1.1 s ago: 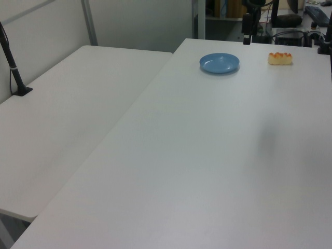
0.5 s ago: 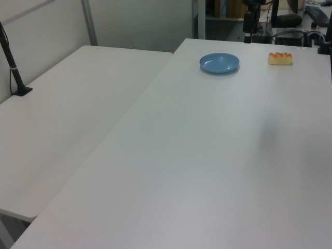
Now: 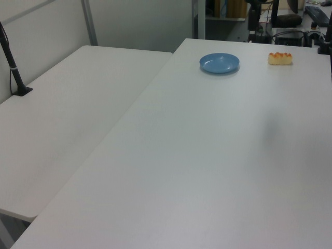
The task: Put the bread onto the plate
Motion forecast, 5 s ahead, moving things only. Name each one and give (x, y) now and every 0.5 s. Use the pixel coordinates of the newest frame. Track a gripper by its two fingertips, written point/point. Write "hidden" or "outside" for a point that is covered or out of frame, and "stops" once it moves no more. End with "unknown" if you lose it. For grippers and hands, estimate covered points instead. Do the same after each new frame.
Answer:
golden bread loaf: (280, 59) (280, 59) (280, 59) (280, 59) (279, 58) (268, 56) (243, 47) (224, 53) (220, 62) (217, 63) (217, 63)
gripper: (255, 31)/(252, 40) (283, 12)/(285, 20) (300, 21)/(303, 29) (287, 41)/(288, 50) (282, 53)/(281, 62) (269, 57)/(266, 61) (245, 48)/(241, 51) (225, 56)/(221, 59) (224, 59)/(218, 65) (227, 51)/(219, 58) (250, 24)/(239, 28)

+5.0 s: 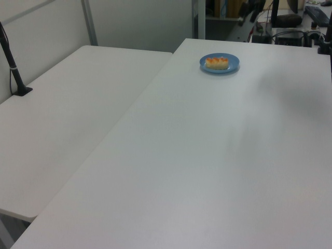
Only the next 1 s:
gripper: (252, 22)/(241, 26) outside/(270, 1) (277, 7)/(269, 13)

